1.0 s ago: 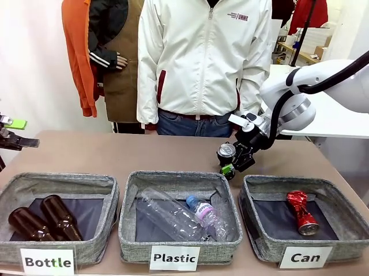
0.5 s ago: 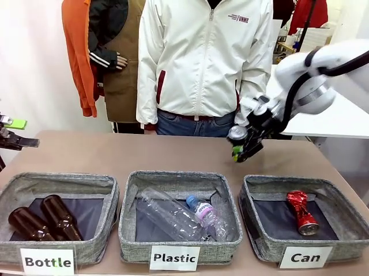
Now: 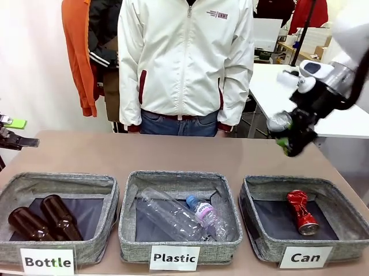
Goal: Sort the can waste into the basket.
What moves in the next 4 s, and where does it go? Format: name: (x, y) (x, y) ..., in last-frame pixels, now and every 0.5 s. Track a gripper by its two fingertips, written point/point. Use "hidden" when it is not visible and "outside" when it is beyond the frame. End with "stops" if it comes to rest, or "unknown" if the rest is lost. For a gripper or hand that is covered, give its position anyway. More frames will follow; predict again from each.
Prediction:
black Pepsi can: (287, 131) (307, 160) (309, 180) (285, 187) (260, 194) stops
crushed red can: (303, 213) (303, 213) (305, 213) (309, 214) (314, 214) stops
robot's right gripper: (270, 146)/(270, 146) (304, 191)/(304, 191) (310, 186)/(312, 195) (310, 181)/(312, 192) (310, 169)/(313, 187) (285, 142)/(282, 153) (269, 113)/(282, 107) (269, 110)/(287, 97) (270, 106)/(288, 94)

